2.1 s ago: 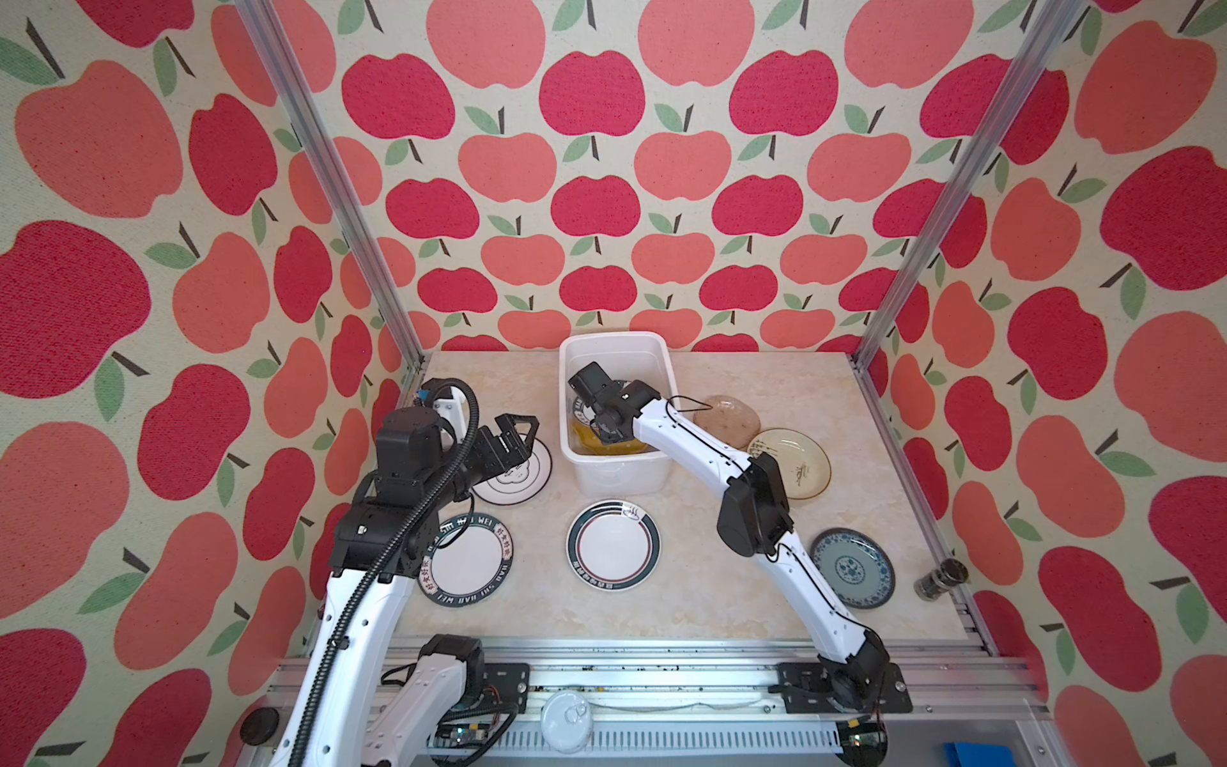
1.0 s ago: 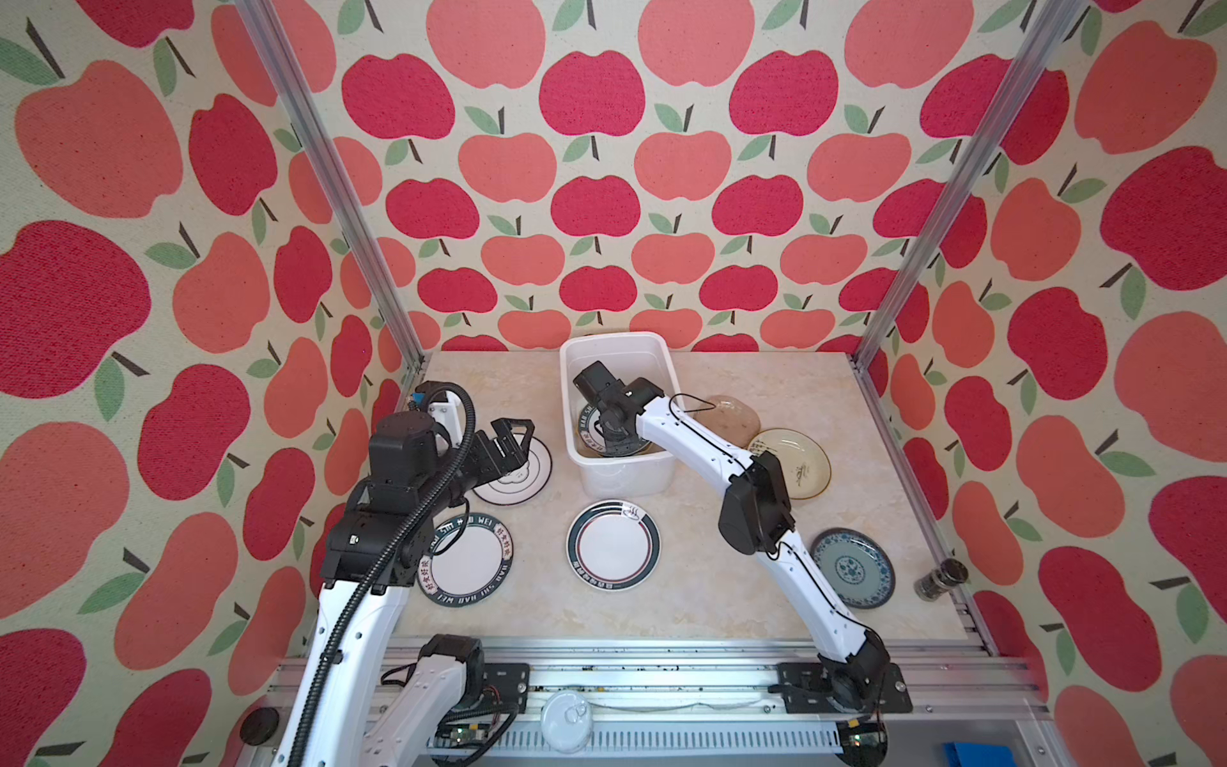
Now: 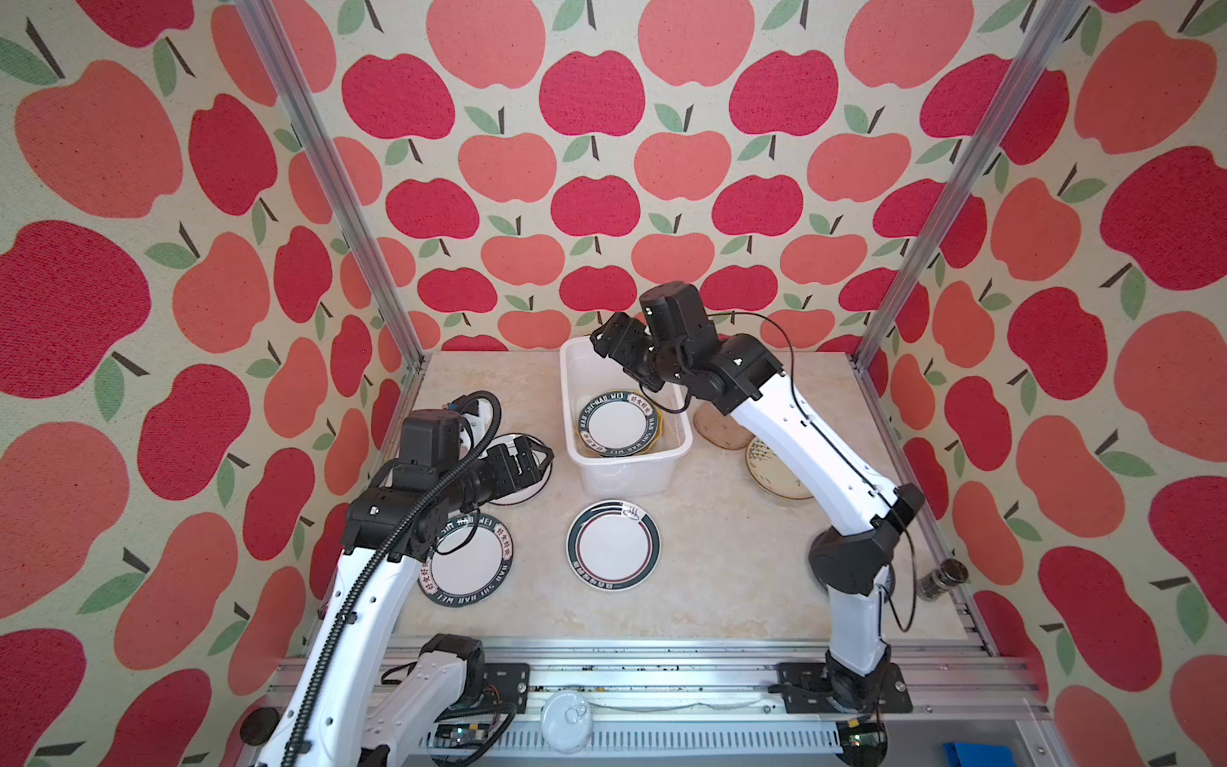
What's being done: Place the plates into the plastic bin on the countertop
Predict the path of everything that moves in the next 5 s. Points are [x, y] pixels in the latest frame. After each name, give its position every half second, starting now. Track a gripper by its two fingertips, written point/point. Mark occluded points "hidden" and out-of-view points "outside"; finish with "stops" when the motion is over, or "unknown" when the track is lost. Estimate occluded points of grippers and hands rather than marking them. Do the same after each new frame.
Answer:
white plate with green and red striped rim: [613, 545] [613, 545] [613, 545] [613, 545] [614, 544] [617, 540] [617, 538] [617, 533] [615, 525] [612, 522] [606, 518]
left gripper: [550, 451]/[543, 476] [570, 477]/[583, 501] [577, 515]/[589, 538] [571, 528]/[581, 548] stops
right gripper: [592, 339]/[606, 359] [666, 445]/[688, 472] [674, 531]/[700, 553] [659, 538]/[681, 561] [649, 535]/[665, 556] [644, 539]/[660, 552] [647, 542]/[660, 551] [654, 537]/[663, 545] [652, 529]/[663, 537] [648, 526]/[660, 533] [643, 525]/[656, 535]

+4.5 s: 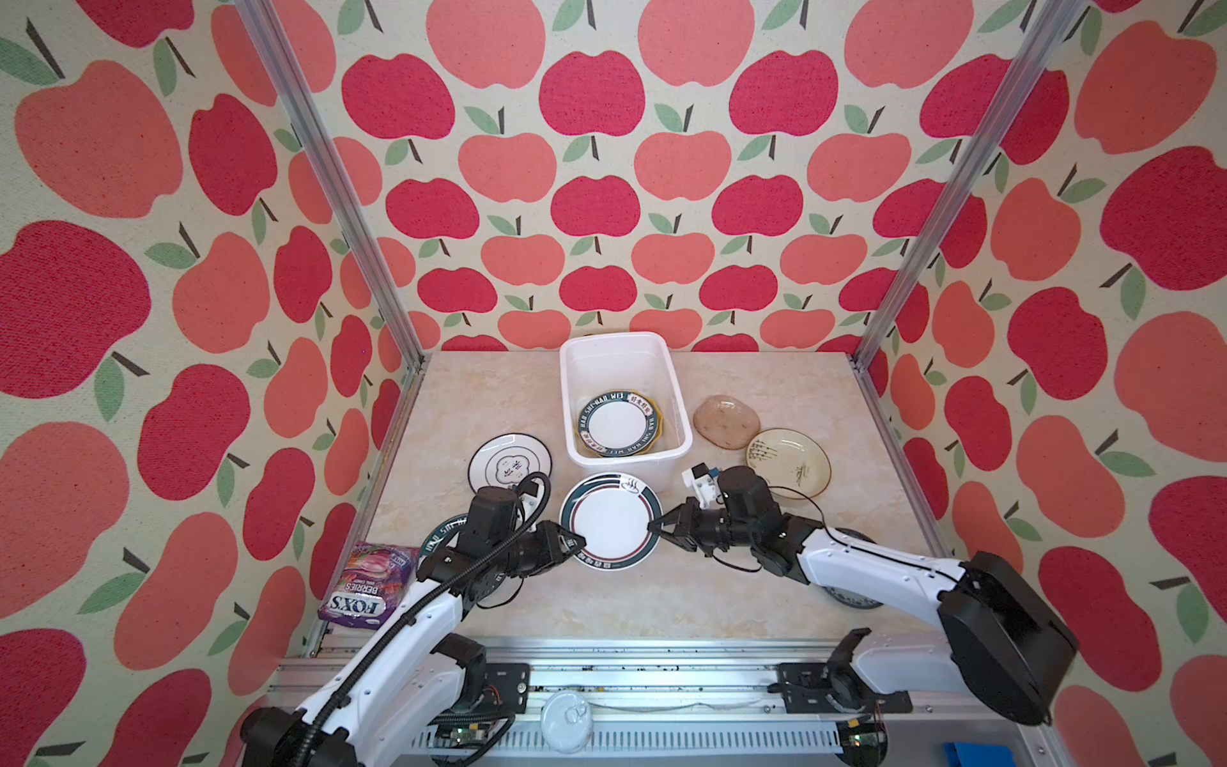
white plate with green and red striped rim: [612, 522] [606, 518] [592, 525] [582, 514] [587, 434] [600, 389] [614, 396] [627, 407] [621, 415] stops
left gripper: [575, 533]/[585, 543] [571, 531]/[579, 541] [558, 540]/[566, 548] [545, 529]/[553, 537] [554, 449]/[561, 455] [583, 391]/[589, 401] [606, 402]/[612, 411] [621, 418]/[629, 424] [619, 430]/[626, 433] stops
right gripper: [648, 525]/[660, 533] [642, 525]/[656, 535] [655, 511]/[671, 532] [697, 508]/[712, 531] [715, 518]/[729, 541] [717, 531]/[730, 554] stops

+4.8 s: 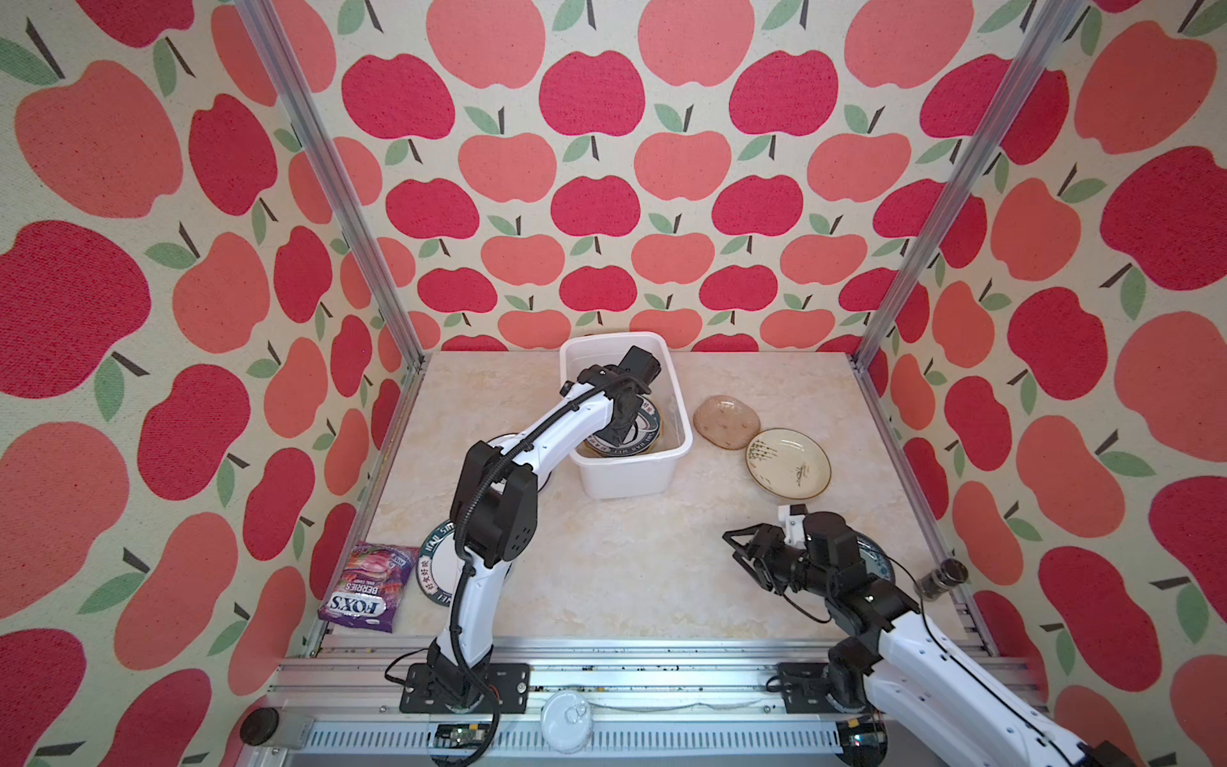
left gripper: [612, 431]/[621, 435] [612, 433]/[621, 437] [614, 437]/[626, 440] [615, 439]/[631, 443] [605, 437]/[624, 440] [599, 437]/[620, 436] [596, 426]/[625, 410] [613, 372]/[642, 355] [473, 383]/[497, 416] [453, 474]/[475, 497] [455, 474]/[475, 498]
right gripper: [723, 533]/[734, 556] [725, 531]/[736, 556] [726, 532]/[737, 556] [727, 533]/[738, 556] [725, 535]/[736, 558] [725, 537]/[736, 560] [723, 539]/[734, 562] [715, 512]/[730, 535] [635, 499]/[665, 518] [520, 522]/[541, 523] [514, 565]/[536, 577]

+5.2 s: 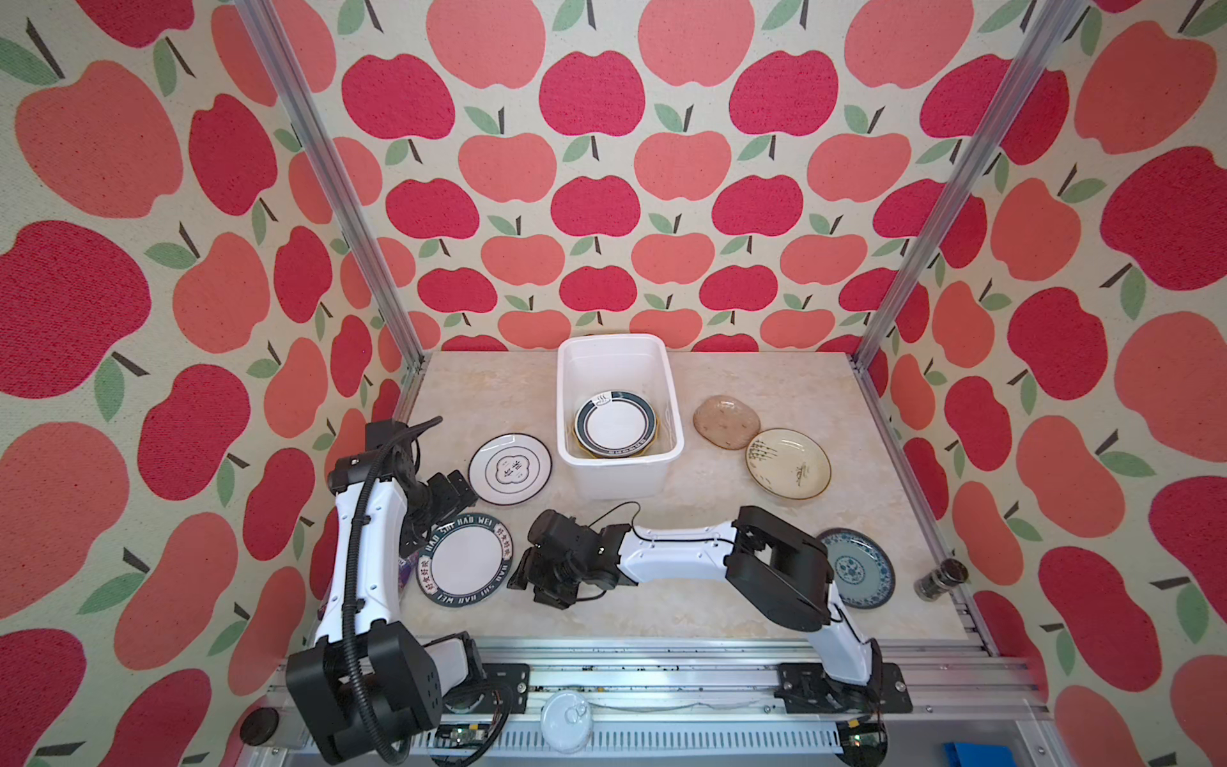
white plate with lettered green rim: [466, 558] [466, 558] [466, 558] [465, 558] [464, 558] [462, 558] [462, 555] [464, 552] [477, 538] [504, 504] [531, 470]
left gripper: [456, 474]/[475, 499] [446, 466]/[463, 492] [446, 469]/[462, 495] [449, 472]/[464, 495] [453, 472]/[468, 495] [455, 472]/[470, 495] [457, 472]/[472, 495] [459, 472]/[474, 495] [457, 460]/[470, 485] [450, 431]/[457, 459] [443, 403]/[443, 434]
right gripper: [512, 583]/[535, 598] [490, 554]/[515, 576] [493, 555]/[516, 579] [490, 553]/[513, 578] [483, 551]/[506, 576] [479, 549]/[500, 572] [481, 552]/[497, 567] [485, 555]/[495, 564] [498, 542]/[508, 551] [527, 508]/[536, 518] [556, 474]/[564, 485]

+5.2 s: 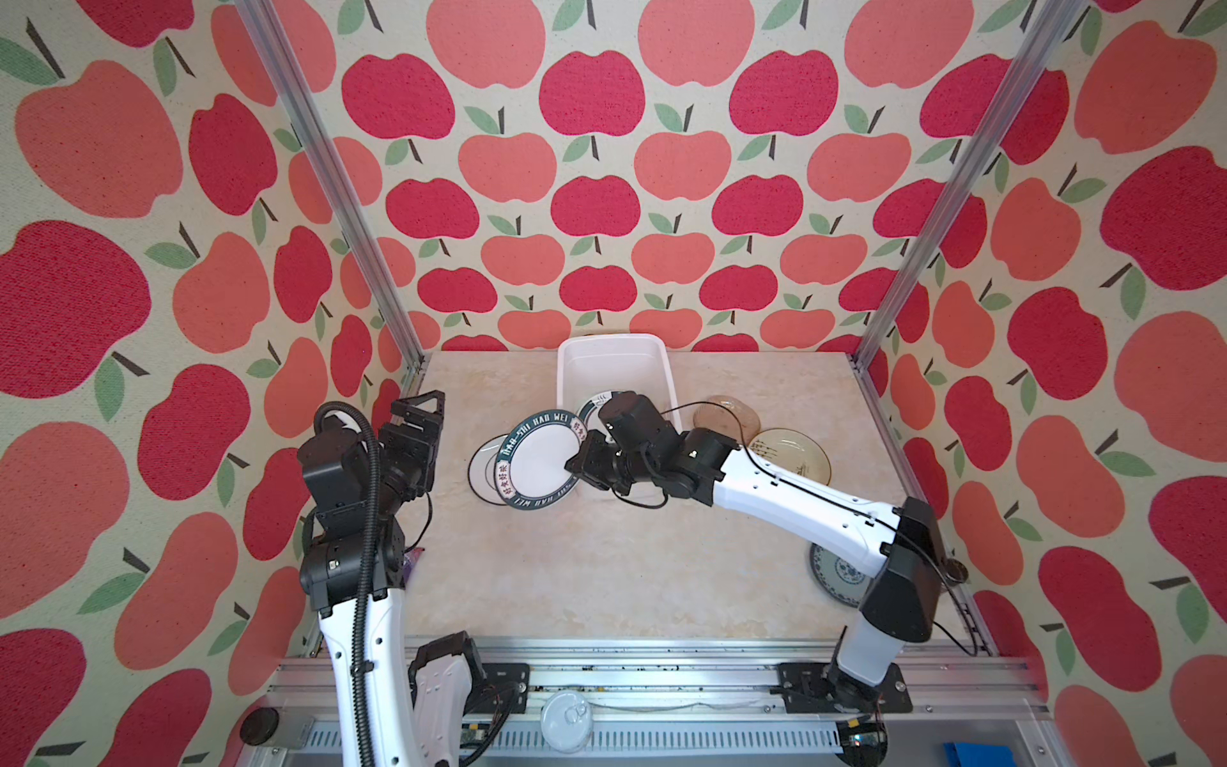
white plate with lettered green rim: [541, 458] [603, 400] [606, 403] [608, 406] [606, 404] [606, 404] [606, 410] [608, 417] stops
left gripper: [441, 393]/[439, 426] [496, 386]/[484, 420] [538, 406]/[527, 442] [558, 415]/[545, 453] [556, 420]/[543, 458] [556, 423]/[541, 462] [554, 427]/[539, 466] [549, 434]/[536, 472] stops
right gripper: [566, 462]/[573, 474] [619, 408]/[627, 417] [618, 413]/[626, 423] [617, 421]/[625, 431] [615, 427]/[624, 435] [611, 430]/[620, 438] [607, 436]/[616, 443] [604, 442]/[614, 448] [605, 446]/[615, 452] [608, 445]/[622, 449] [610, 443]/[630, 444]

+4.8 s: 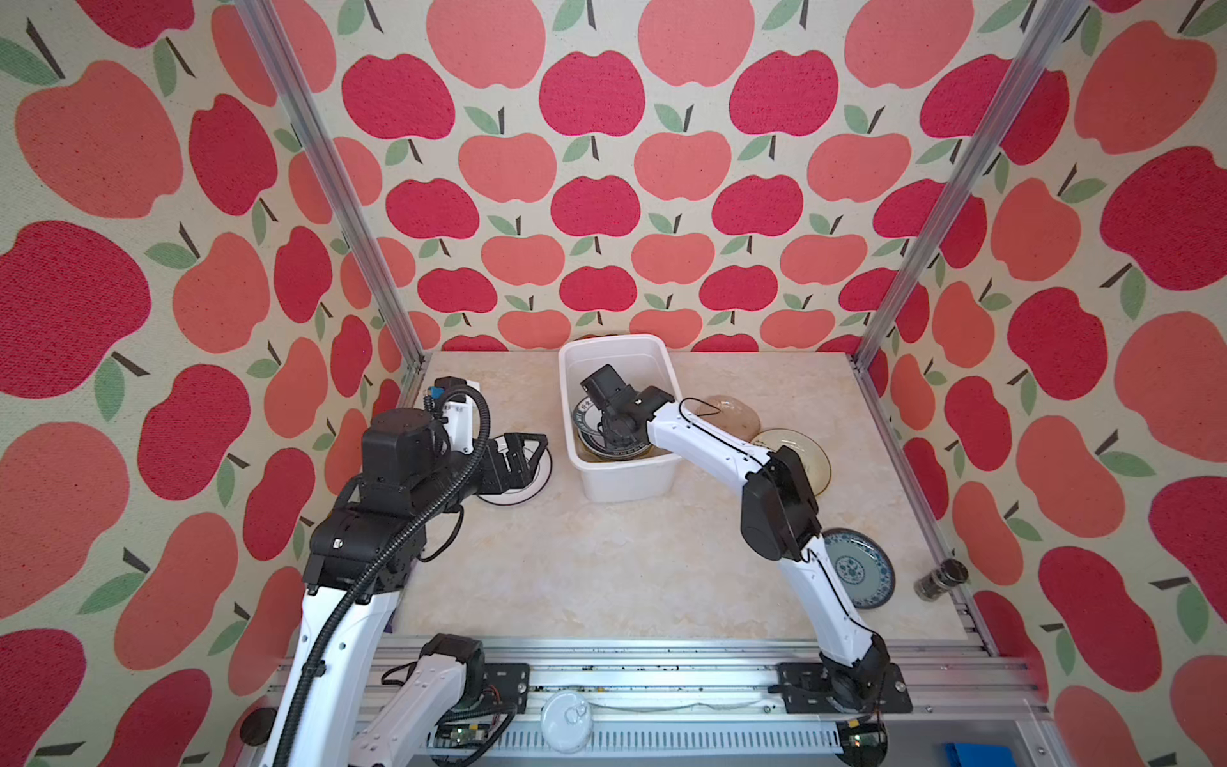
white plate with thin black rim: [510, 468] [510, 468] [510, 468] [510, 468] [510, 468] [510, 468] [510, 468] [511, 467] [520, 466] [536, 463] [539, 458]
left gripper: [546, 435]/[533, 474] [544, 435]/[531, 474] [534, 435]/[523, 473] [505, 448]/[511, 476] [478, 460]/[502, 481] [476, 450]/[498, 474] [476, 442]/[495, 462] [474, 446]/[493, 463] [481, 453]/[497, 467] [498, 455]/[513, 469] [504, 451]/[518, 463]
right gripper: [610, 443]/[629, 445] [610, 443]/[633, 443] [615, 444]/[643, 441] [607, 419]/[634, 429] [622, 380]/[640, 406] [663, 393]/[678, 418] [665, 431]/[689, 454] [656, 433]/[682, 453] stops

